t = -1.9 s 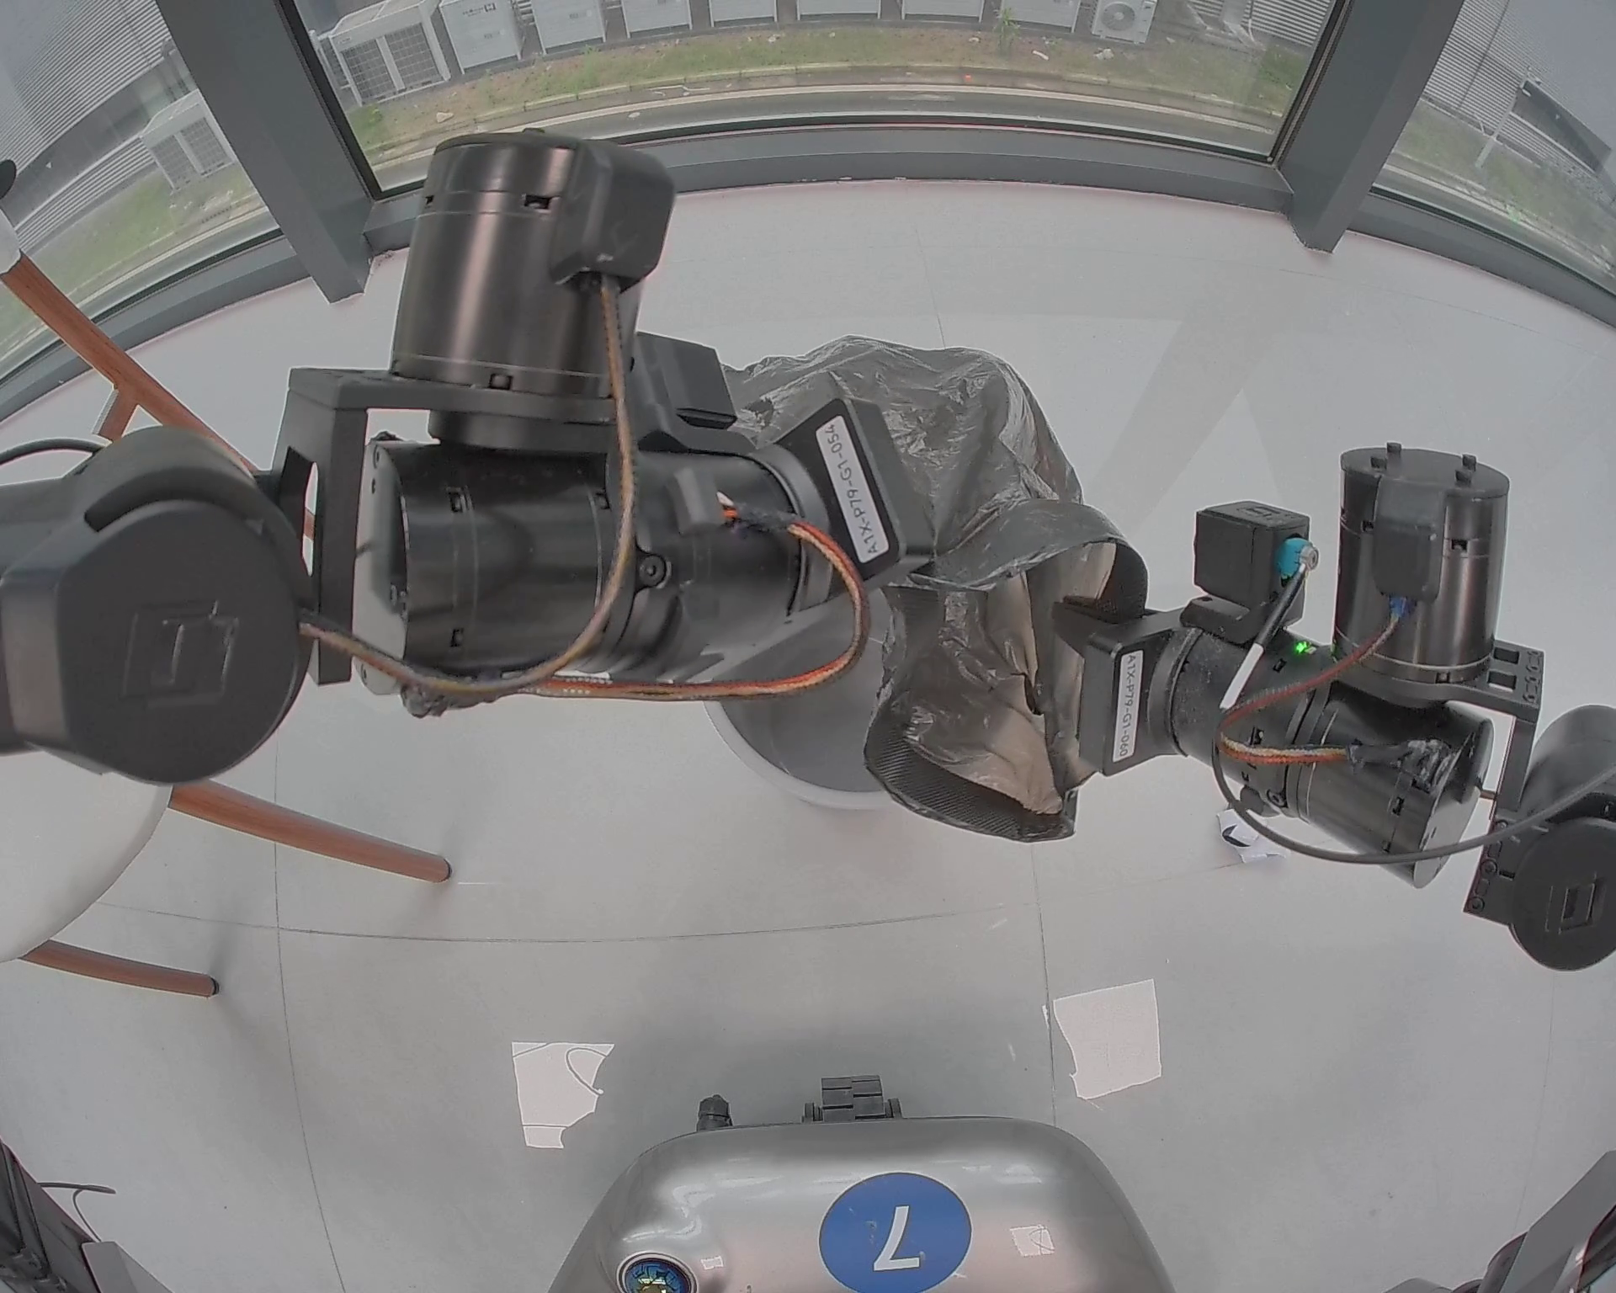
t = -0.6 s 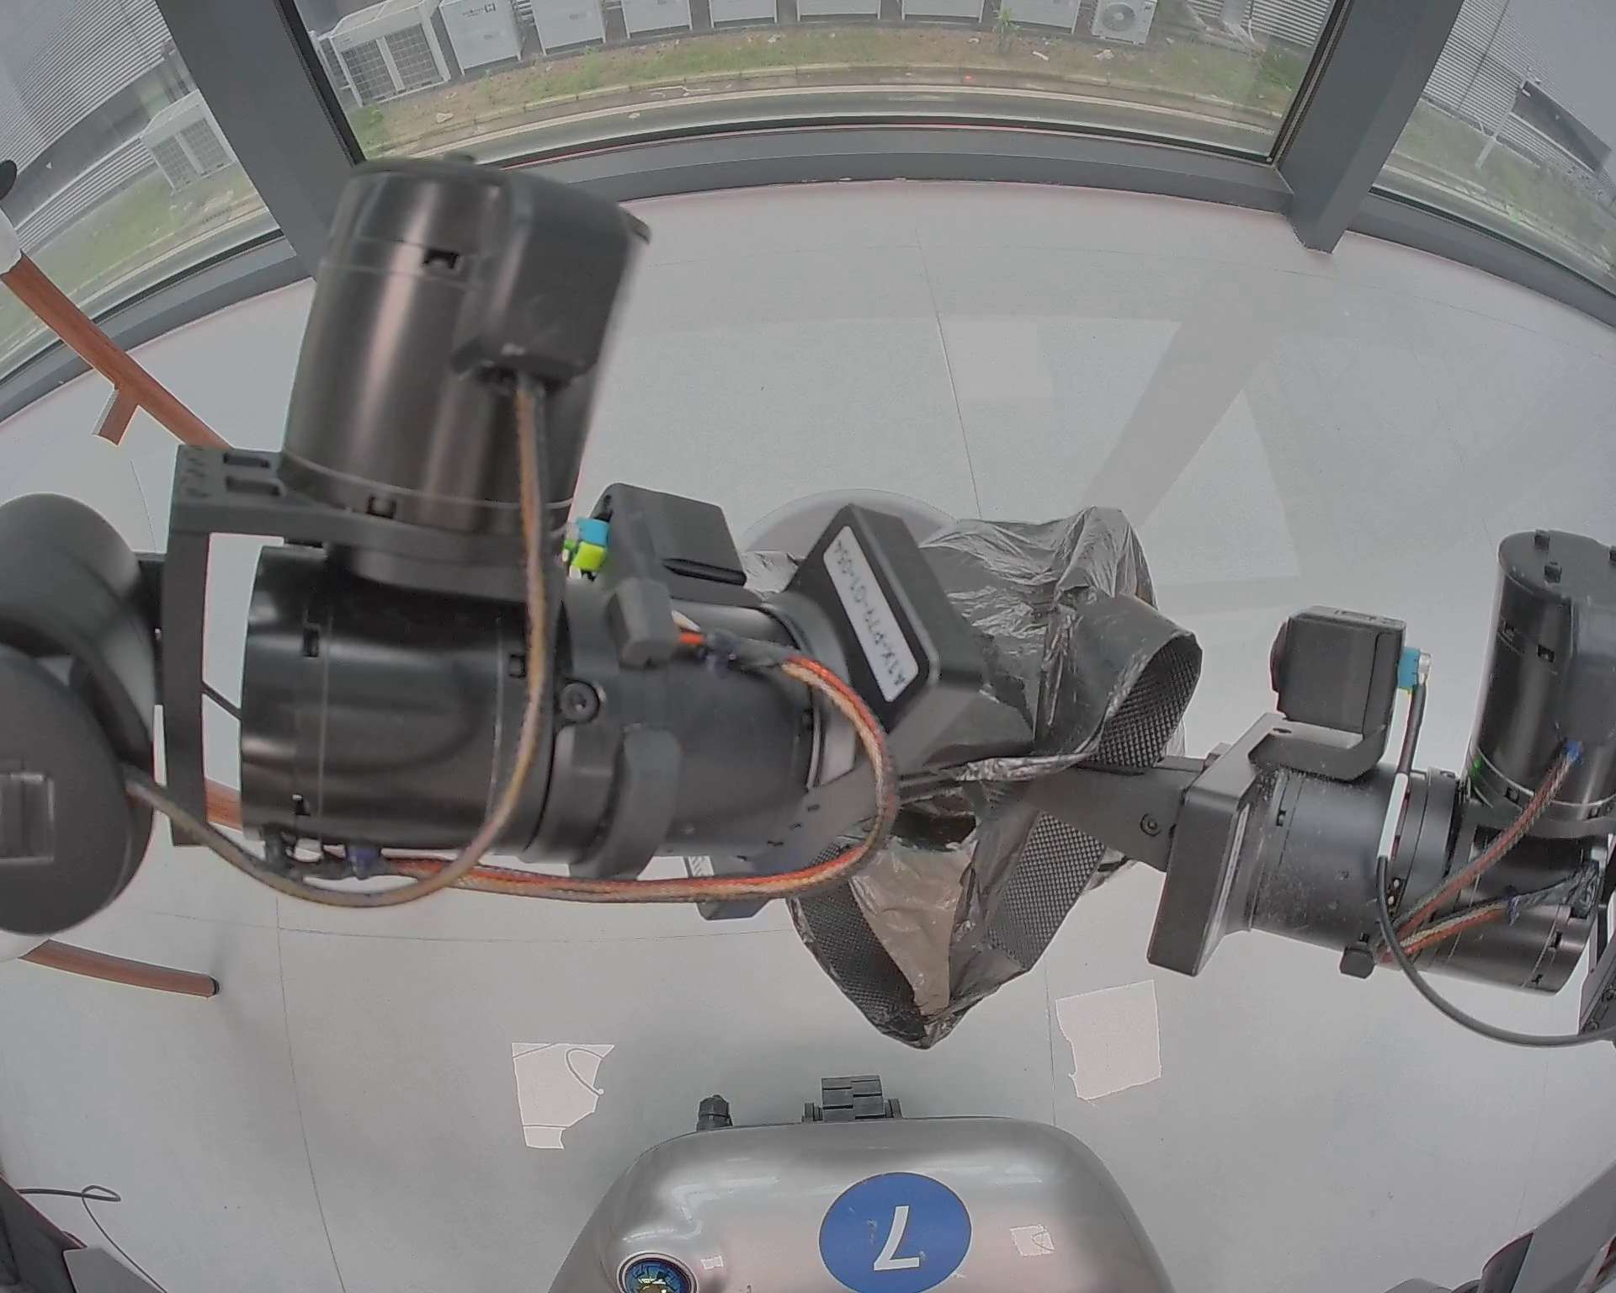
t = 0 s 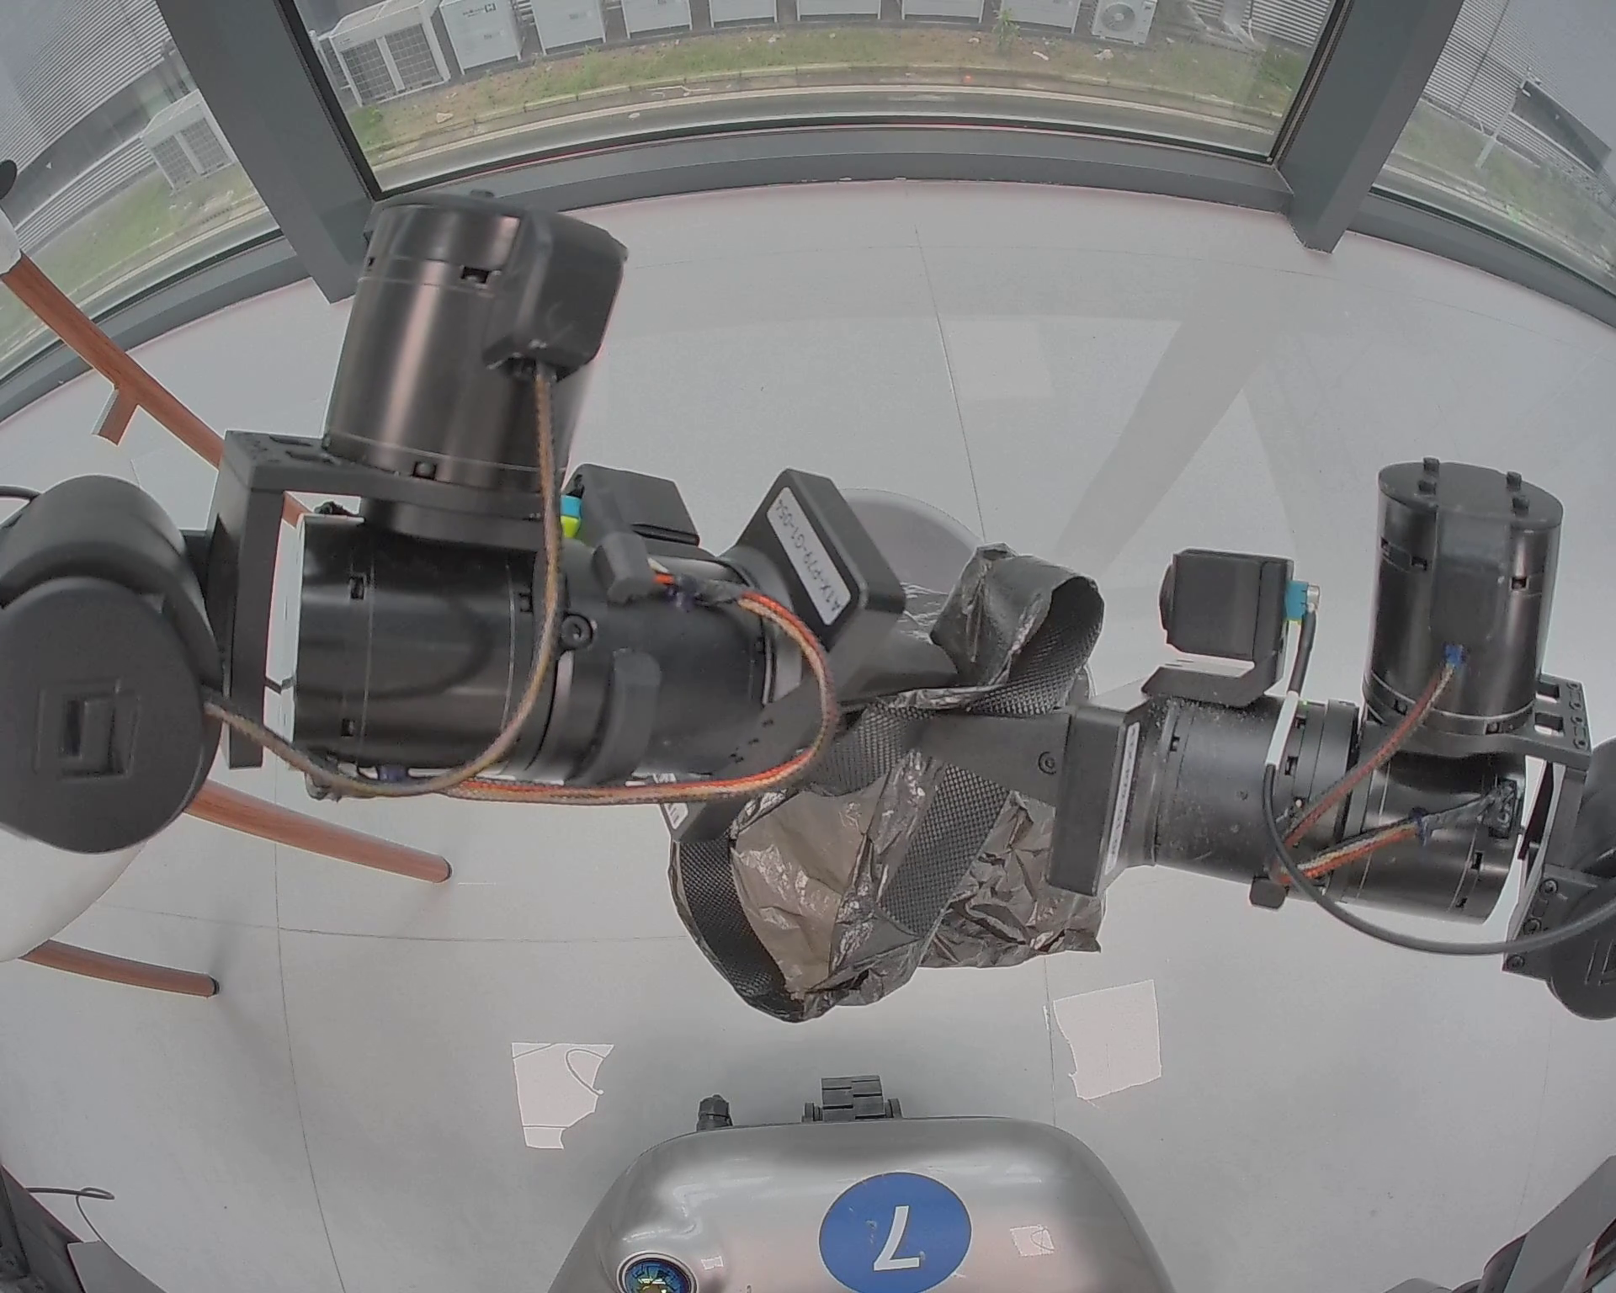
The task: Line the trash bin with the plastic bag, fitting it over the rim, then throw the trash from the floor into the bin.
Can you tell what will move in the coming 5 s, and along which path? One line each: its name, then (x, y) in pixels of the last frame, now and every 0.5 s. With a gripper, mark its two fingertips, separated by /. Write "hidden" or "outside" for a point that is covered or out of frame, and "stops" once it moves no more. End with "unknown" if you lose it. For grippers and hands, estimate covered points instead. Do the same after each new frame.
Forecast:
black plastic trash bag: (896, 788) (899, 758) (881, 730) (864, 703) (839, 679) (803, 659) (767, 639) (763, 628) (800, 621) (843, 612) (856, 605)
robot's left gripper: (944, 708)/(953, 698) (904, 629)/(912, 619) (865, 590)/(872, 580) (837, 574)/(843, 565) (799, 535)/(804, 526) (751, 519)/(755, 510) (724, 519)/(729, 510) (703, 512)/(708, 503) (753, 529)/(758, 521) (806, 542)/(811, 533) (790, 584)/(796, 575)
robot's right gripper: (910, 704)/(917, 703) (901, 679)/(908, 678) (913, 674)/(919, 673) (887, 601)/(892, 601) (837, 593)/(843, 593) (804, 578)/(810, 579) (765, 576)/(771, 576) (803, 568)/(807, 569) (871, 587)/(875, 589) (884, 578)/(889, 579) (869, 660)/(873, 662)

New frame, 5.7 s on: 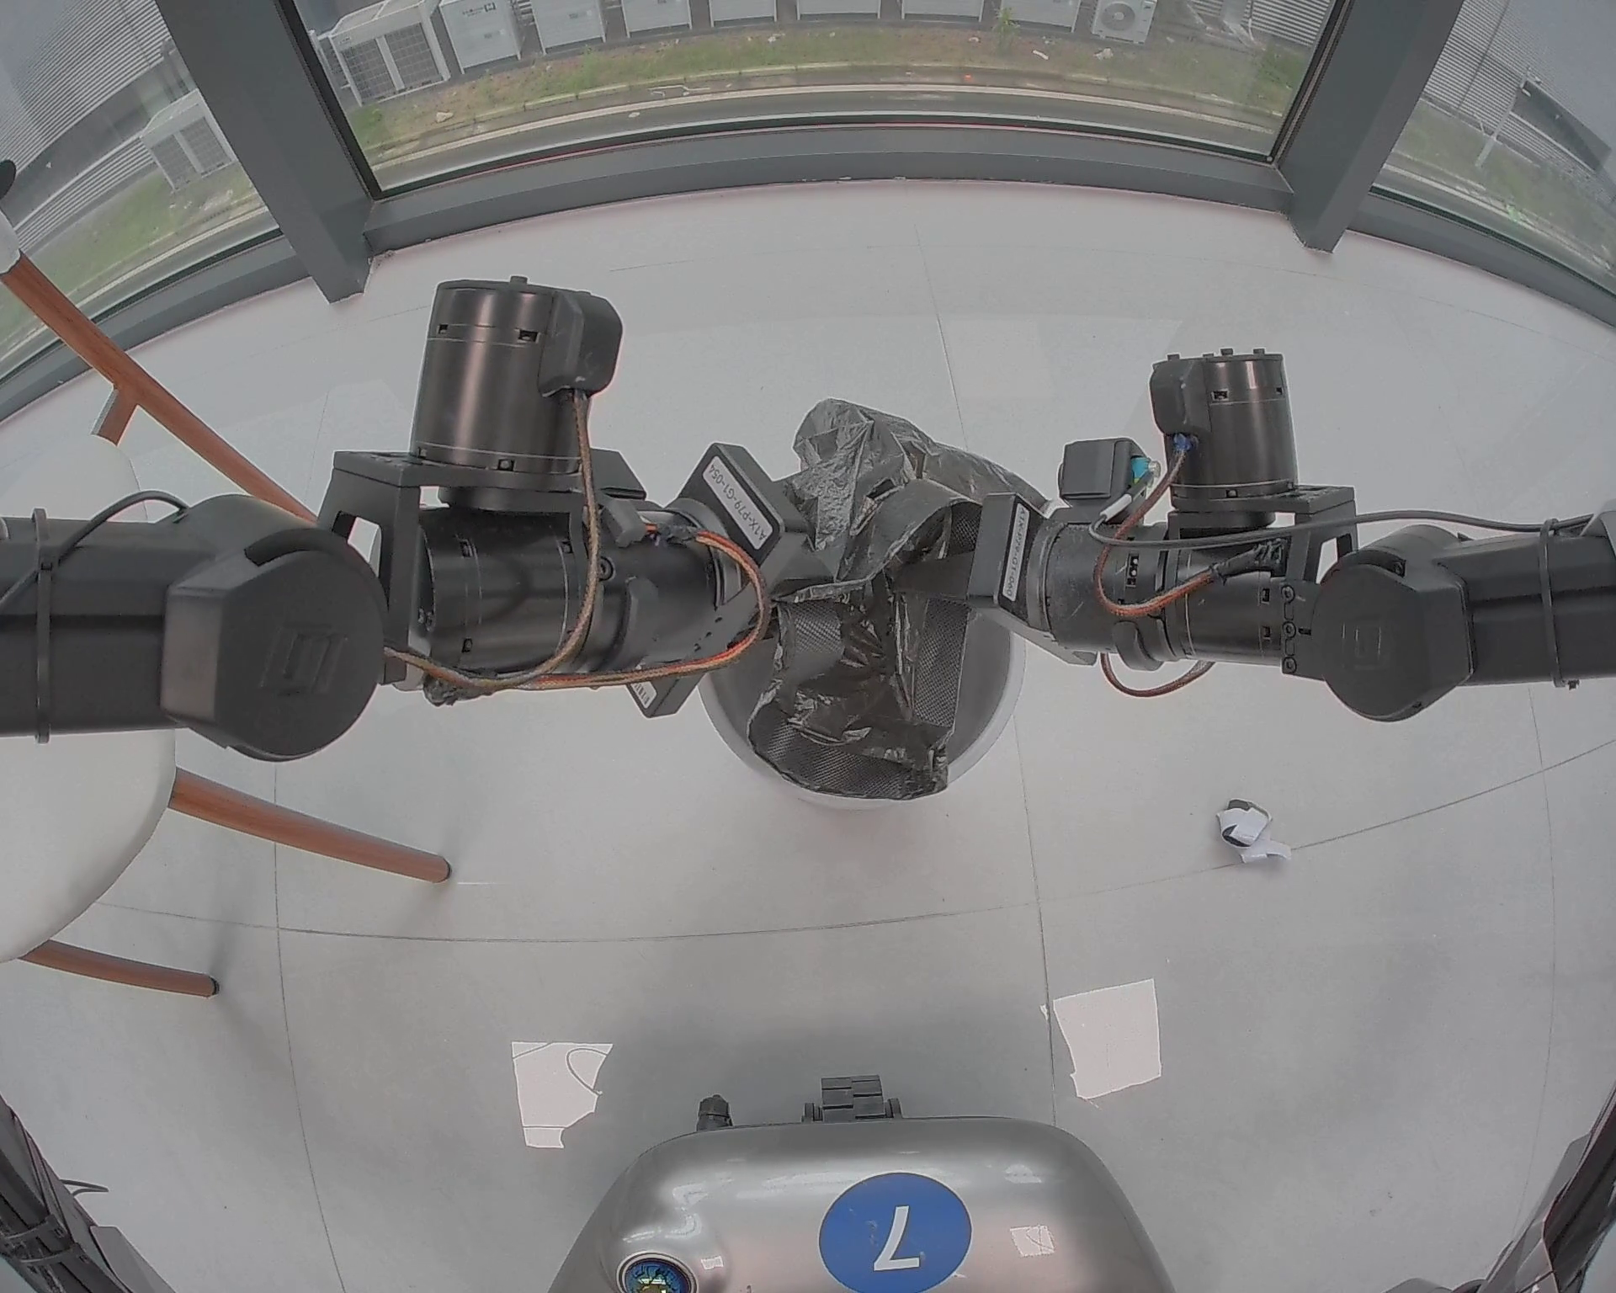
black plastic trash bag: (874, 596) (864, 611) (861, 634) (853, 654) (892, 741) (931, 829) (933, 864) (911, 864) (889, 864) (879, 870) (871, 868)
robot's left gripper: (820, 588)/(826, 580) (813, 585)/(819, 577) (812, 584)/(818, 576) (796, 582)/(802, 573) (866, 693)/(873, 683) (900, 822)/(909, 811) (851, 868)/(859, 858) (895, 808)/(902, 798) (840, 806)/(846, 796) (752, 793)/(757, 784) (714, 808)/(720, 800)
robot's right gripper: (898, 576)/(904, 579) (899, 590)/(904, 593) (900, 608)/(905, 611) (906, 622)/(911, 624) (945, 737)/(950, 739) (962, 820)/(969, 822) (894, 890)/(901, 891) (884, 896)/(891, 897) (884, 871)/(891, 872) (833, 866)/(840, 867) (861, 774)/(868, 777)

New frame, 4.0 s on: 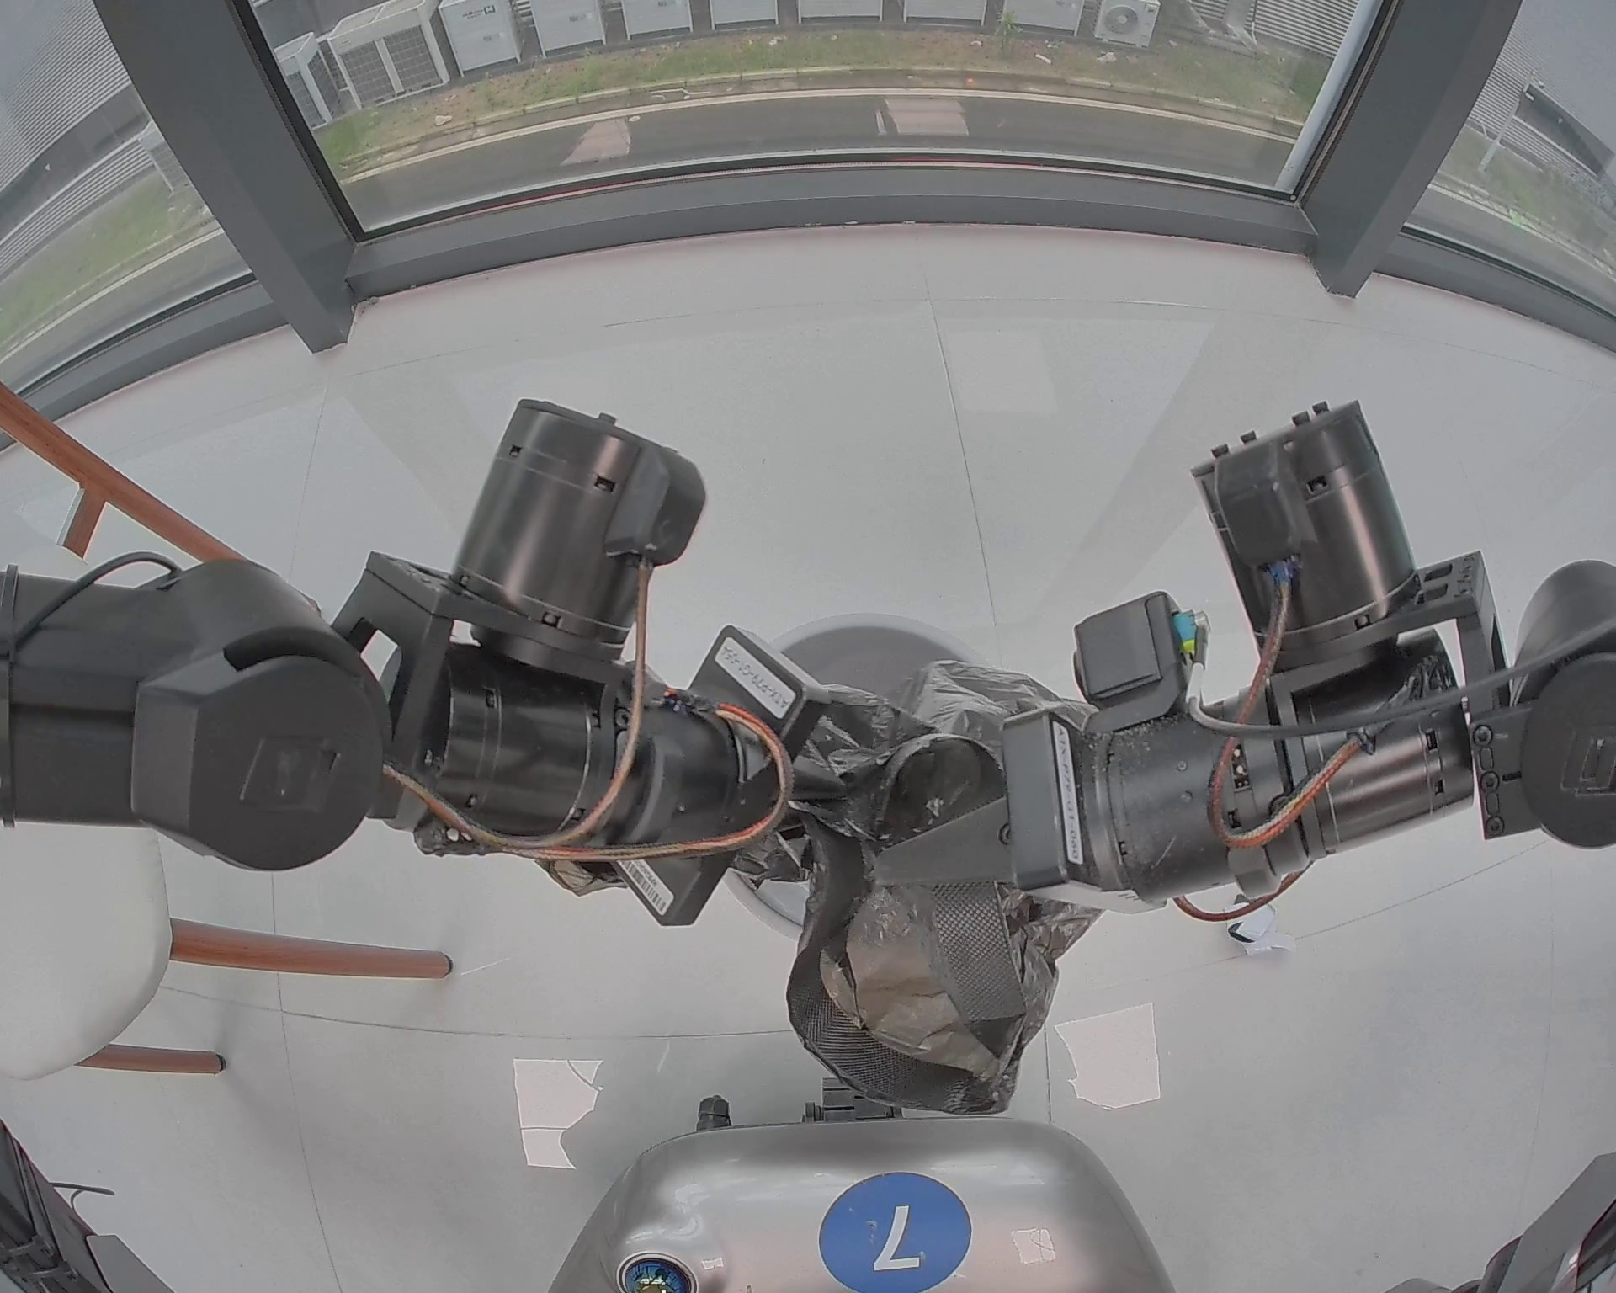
black plastic trash bag: (889, 864) (879, 870) (871, 868) (843, 853) (800, 843) (774, 845) (751, 840) (746, 817) (786, 808) (827, 811) (830, 805)
robot's left gripper: (840, 806)/(846, 796) (752, 793)/(757, 784) (714, 808)/(720, 800) (694, 796)/(700, 788) (649, 786)/(656, 779) (628, 793)/(634, 786) (609, 775)/(615, 768) (624, 729)/(630, 722) (684, 728)/(691, 721) (750, 735)/(756, 727) (754, 734)/(761, 726)
robot's right gripper: (884, 871)/(891, 872) (833, 866)/(840, 867) (861, 774)/(868, 777) (814, 761)/(821, 764) (777, 770)/(783, 773) (739, 810)/(745, 813) (726, 834)/(732, 837) (801, 741)/(806, 746) (860, 742)/(865, 746) (915, 757)/(921, 760) (894, 737)/(899, 738)

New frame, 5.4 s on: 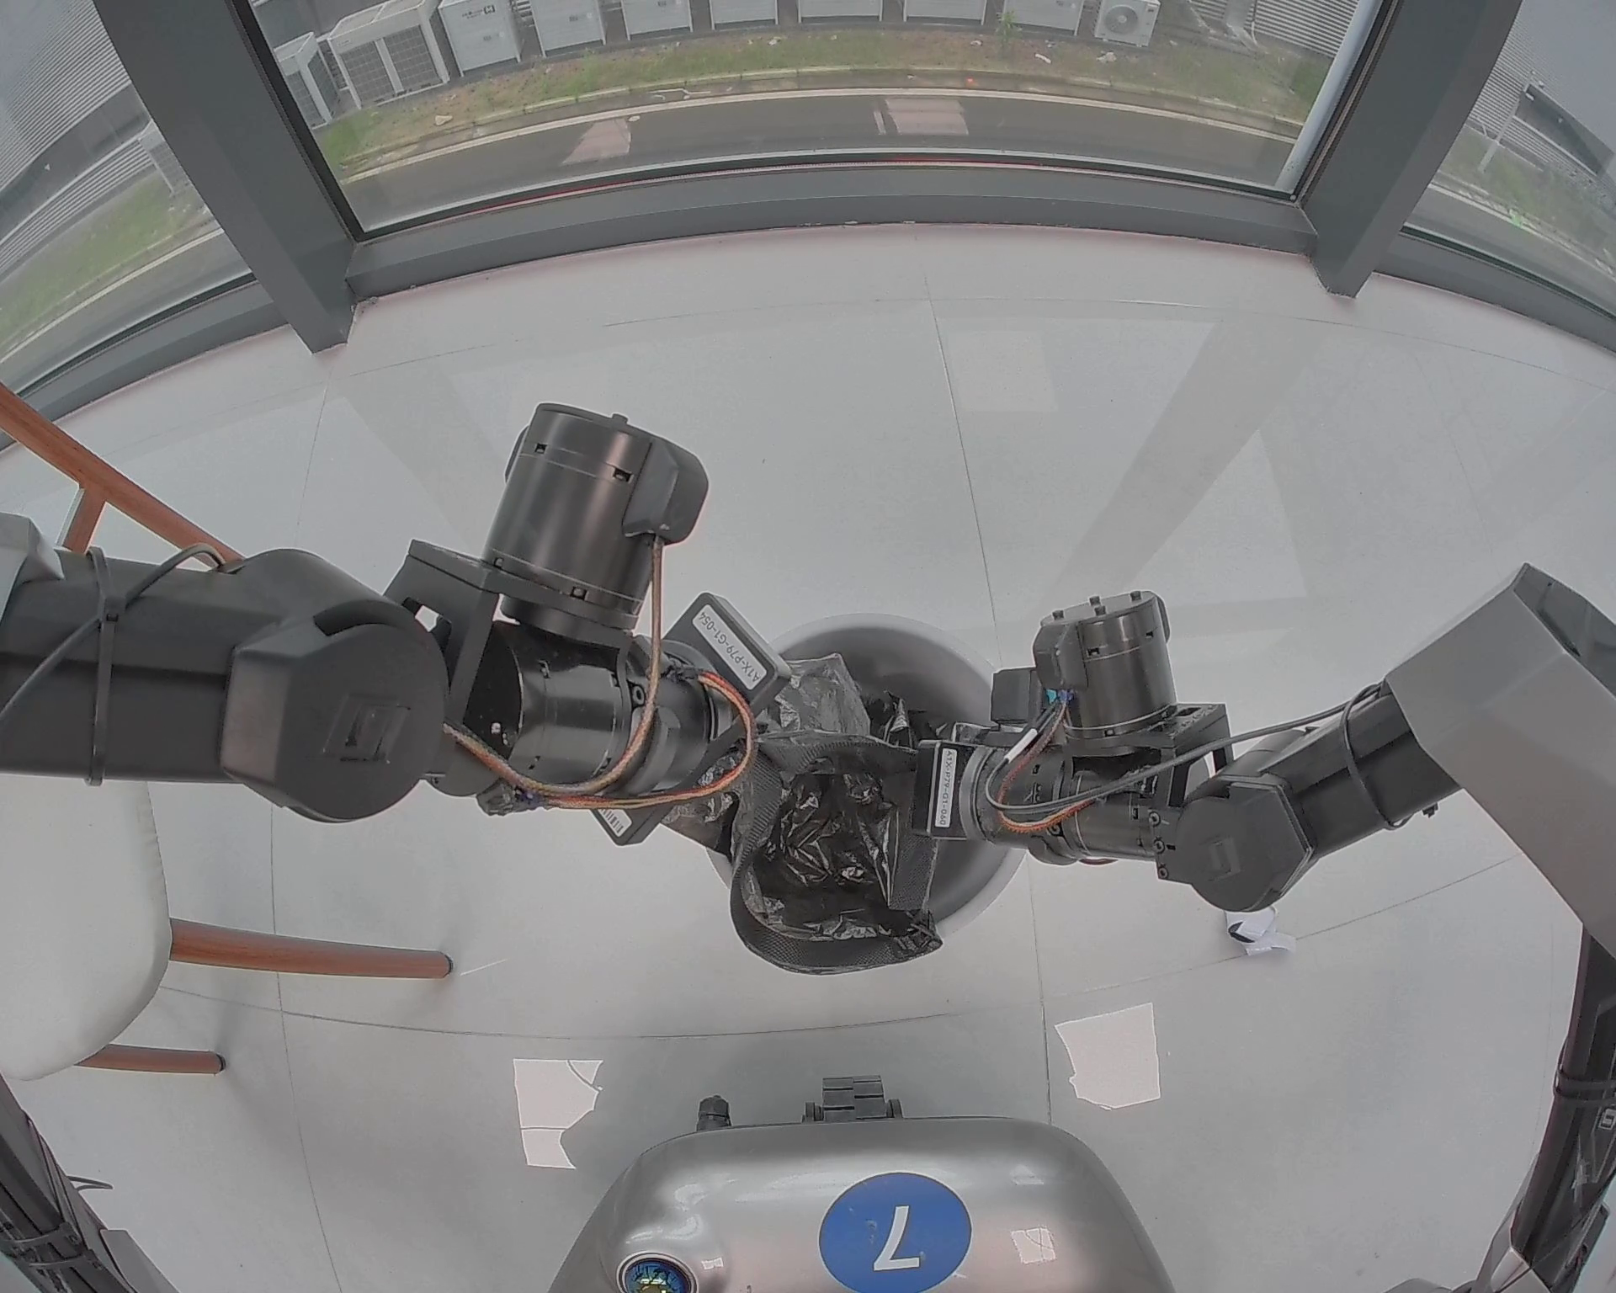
black plastic trash bag: (818, 813) (874, 785) (905, 790) (931, 796) (941, 797) (934, 793) stops
robot's left gripper: (753, 736)/(760, 729) (805, 724)/(812, 716) (830, 757)/(838, 750) (854, 775)/(862, 768) (796, 824)/(933, 711) (720, 893)/(873, 792) (764, 961)/(925, 875) (806, 907)/(964, 849) (804, 864)/(952, 807) (805, 832)/(943, 772) (781, 797)/(913, 732)
robot's right gripper: (885, 781)/(890, 782) (927, 704)/(932, 705) (970, 688)/(976, 689) (1008, 706)/(1014, 707) (1042, 689)/(1047, 690) stops

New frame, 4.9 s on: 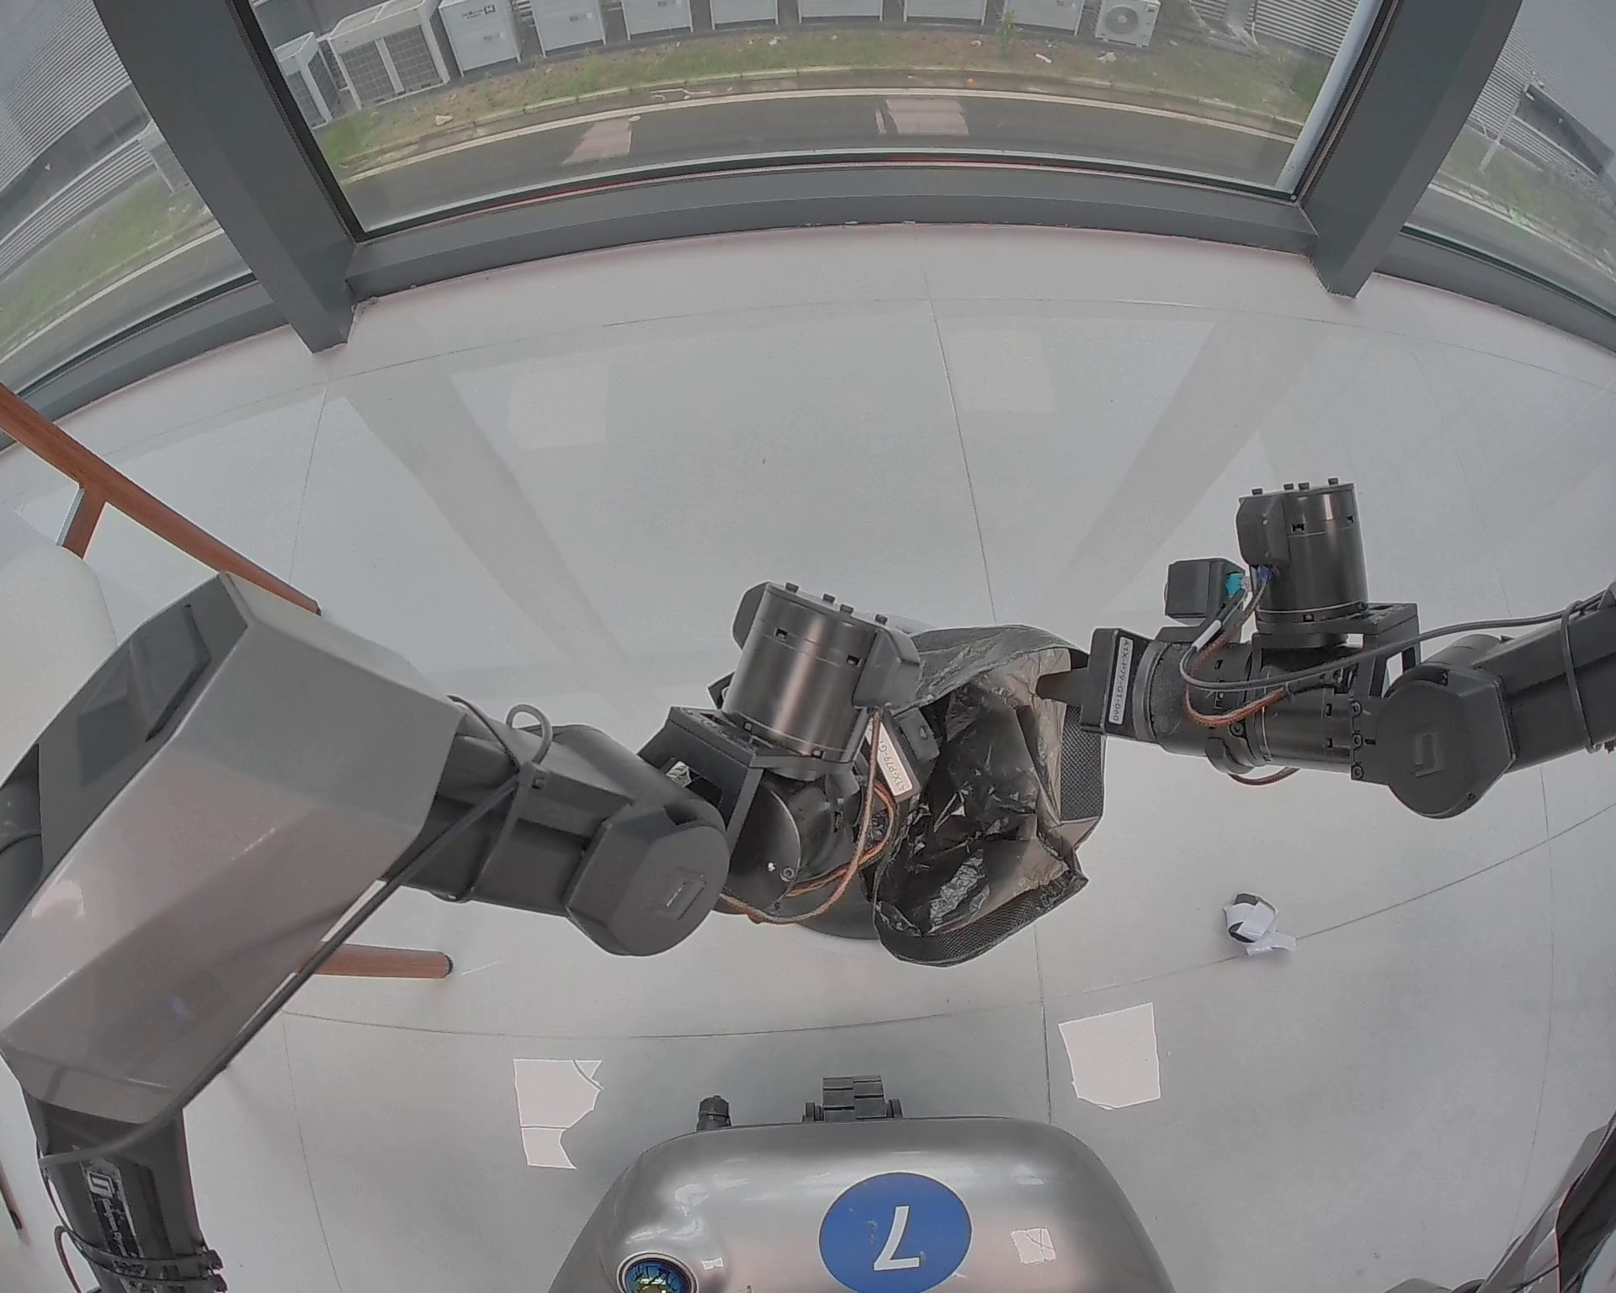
black plastic trash bag: (927, 793) (925, 791) (922, 788) (907, 794) (892, 799) (891, 780) (894, 793) stops
robot's left gripper: (783, 803)/(916, 738) (772, 790)/(904, 724) (822, 746)/(835, 740) (759, 824)/(766, 821) (682, 886)/(689, 884) (688, 864)/(695, 863) (697, 878)/(704, 877) (686, 860)/(693, 859) (665, 856)/(671, 854) stops
robot's right gripper: (1040, 682)/(1045, 683) (1039, 684)/(1044, 685) (1037, 685)/(1042, 686) (1040, 680)/(1045, 681) (1047, 673)/(1052, 674) (1058, 638)/(1063, 639) (1051, 664)/(1056, 665) (1043, 670)/(1048, 671) (1050, 673)/(1054, 674) (1046, 687)/(1051, 688) (1047, 688)/(1051, 689)

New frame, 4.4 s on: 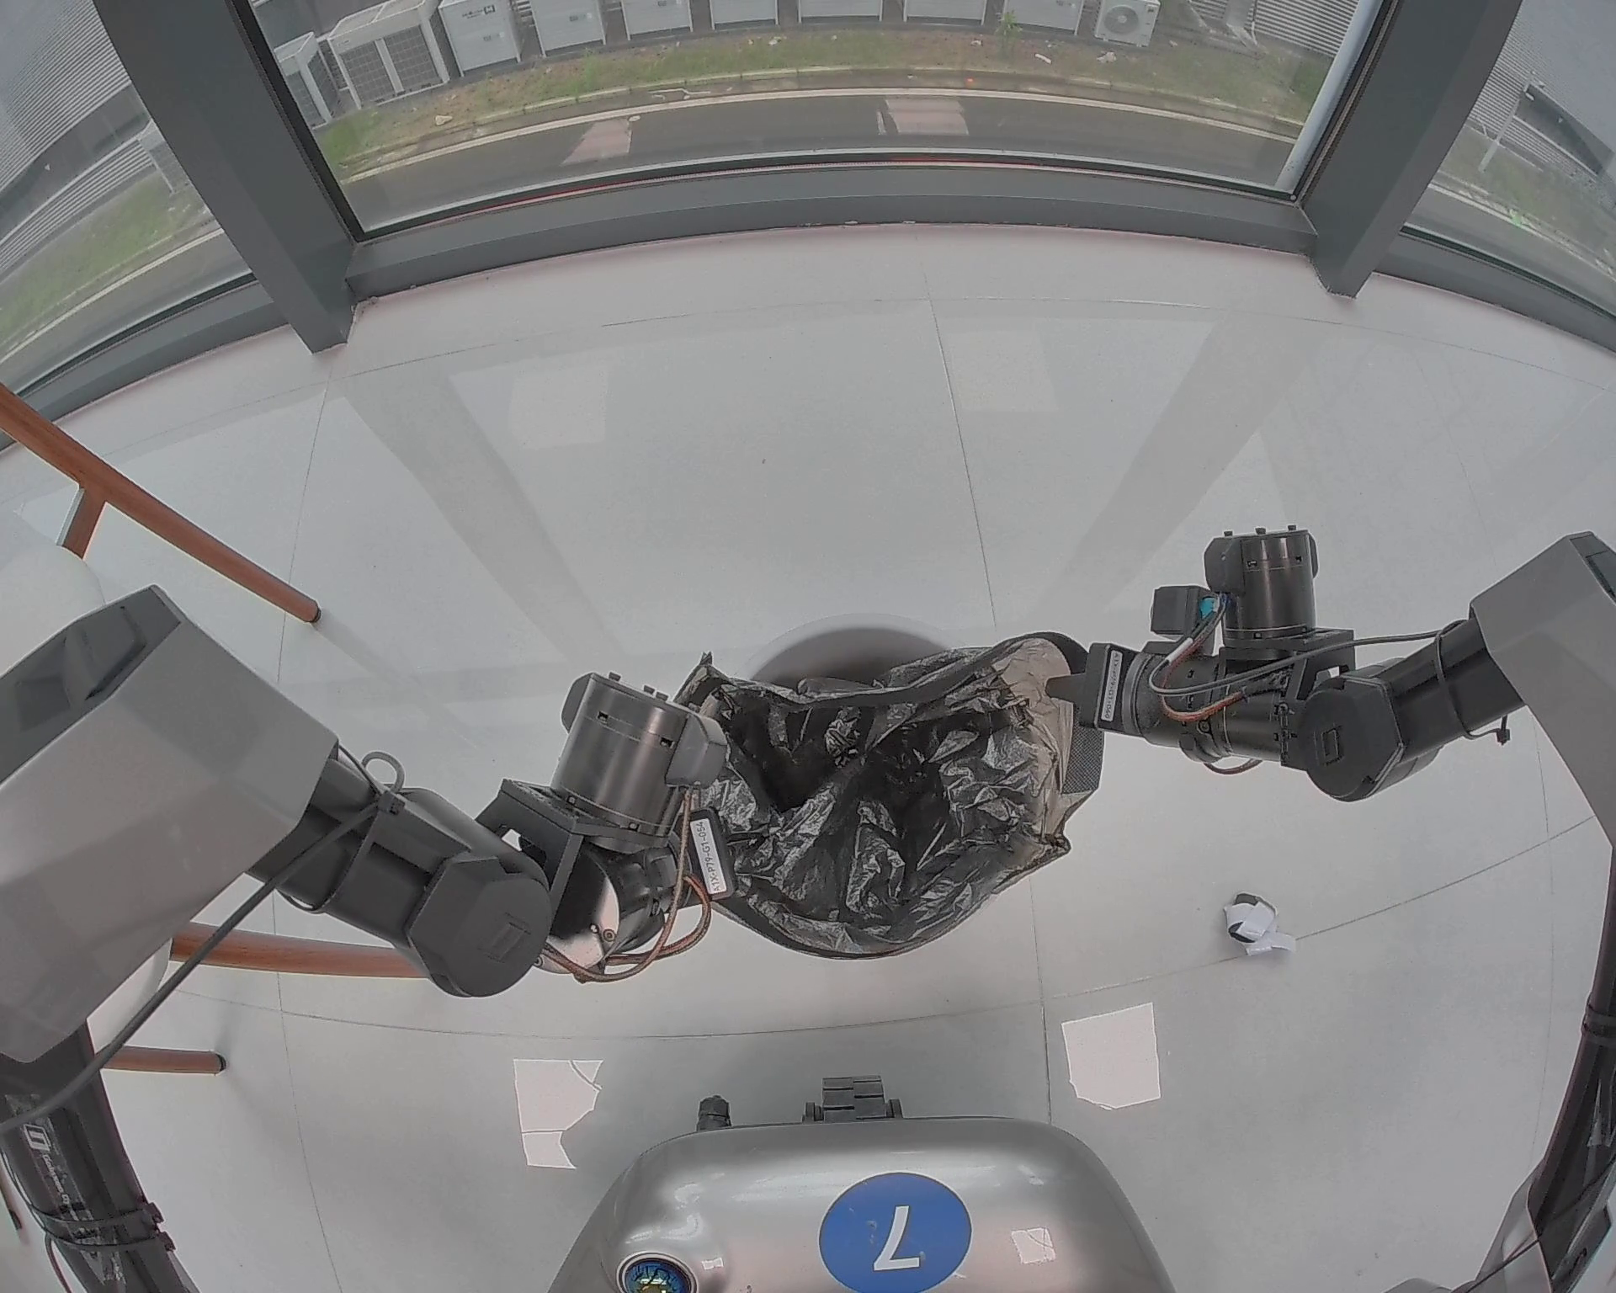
robot's right gripper: (1048, 683)/(1052, 684) (1047, 689)/(1051, 690) (1046, 688)/(1051, 689) (1047, 684)/(1052, 685) (1020, 673)/(1075, 687) (1018, 616)/(1107, 642) (983, 591)/(1069, 562) (936, 645)/(993, 532) (902, 739)/(938, 595) (866, 823)/(892, 669) (854, 823)/(882, 680)

